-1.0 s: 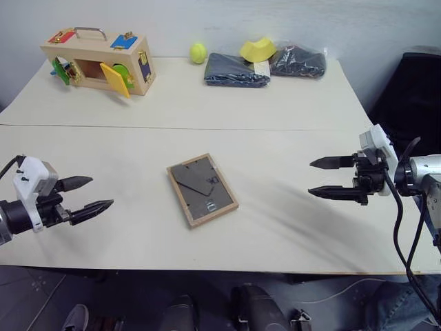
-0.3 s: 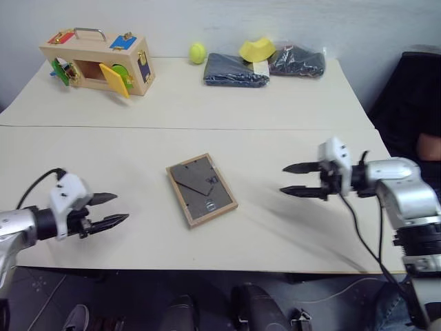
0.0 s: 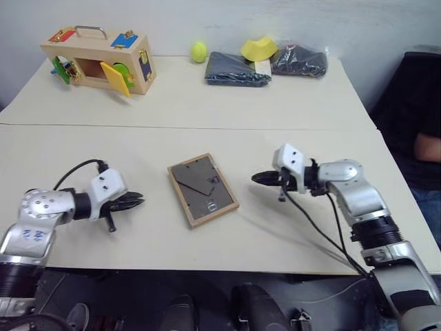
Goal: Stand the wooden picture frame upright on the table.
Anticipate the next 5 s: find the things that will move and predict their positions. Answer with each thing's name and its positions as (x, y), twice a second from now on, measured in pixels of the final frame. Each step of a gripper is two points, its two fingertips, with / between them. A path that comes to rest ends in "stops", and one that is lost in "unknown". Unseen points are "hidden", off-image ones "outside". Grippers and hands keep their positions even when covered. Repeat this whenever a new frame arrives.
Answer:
wooden picture frame: (202, 189) (212, 185) (214, 184) (215, 183) (205, 171) (198, 159) (204, 155) (207, 155) (212, 148) (207, 155) (209, 147)
left gripper: (143, 195)/(145, 200) (185, 180)/(186, 183) (170, 197)/(173, 196) (200, 195)/(205, 192) (199, 191)/(204, 186) (197, 186)/(202, 181) (201, 186)/(206, 181) (202, 186)/(207, 181) (205, 183)/(210, 177) (201, 186)/(206, 181) (165, 174)/(171, 177)
right gripper: (252, 177)/(252, 179) (237, 193)/(237, 195) (244, 192)/(244, 194) (239, 192)/(239, 194) (245, 185)/(245, 190) (251, 171)/(248, 181) (250, 143)/(242, 167) (260, 141)/(251, 174) (239, 140)/(238, 170) (220, 144)/(222, 156) (219, 137)/(223, 144)

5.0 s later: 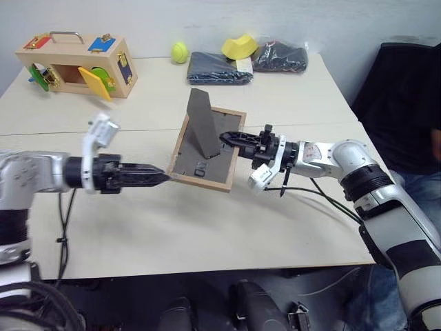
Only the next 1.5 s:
wooden picture frame: (209, 147) (217, 150) (222, 177) (232, 179)
left gripper: (165, 174)/(171, 177) (147, 152)/(156, 179) (154, 145)/(167, 176) (156, 146)/(167, 177)
right gripper: (219, 137)/(223, 144) (231, 153)/(227, 168) (229, 190)/(225, 197) (265, 201)/(263, 231)

